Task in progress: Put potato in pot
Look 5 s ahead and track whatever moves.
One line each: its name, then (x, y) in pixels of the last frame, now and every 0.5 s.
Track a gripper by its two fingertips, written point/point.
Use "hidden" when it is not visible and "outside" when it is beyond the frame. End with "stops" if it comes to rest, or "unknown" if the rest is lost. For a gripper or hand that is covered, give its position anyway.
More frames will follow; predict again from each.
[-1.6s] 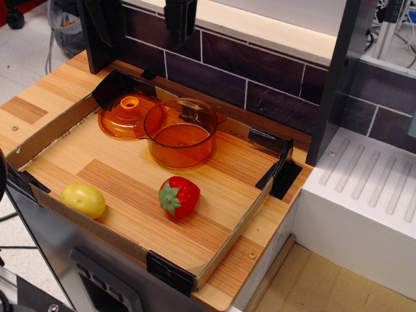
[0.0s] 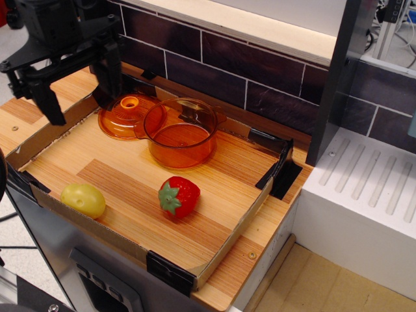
yellow toy potato: (83, 201) (83, 201) (83, 201) (87, 198) (92, 195) (98, 191) (104, 185) (106, 167) (115, 115) (130, 66) (163, 92)
black robot gripper: (58, 123)/(114, 96) (61, 161)/(109, 132) (67, 188)/(111, 156) (72, 194)/(115, 162) (75, 201)/(116, 169) (78, 208)/(118, 177) (87, 206)/(123, 178) (92, 190)/(124, 166) (103, 139)/(133, 114) (121, 90)/(147, 66) (138, 96)/(167, 69)

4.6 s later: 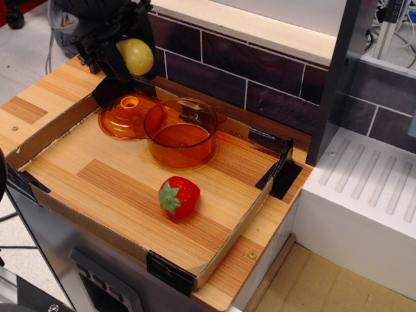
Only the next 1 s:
yellow toy potato: (133, 57) (170, 101) (192, 128)
black robot gripper: (125, 81)/(150, 56) (141, 99)/(171, 72) (151, 111)/(184, 82)

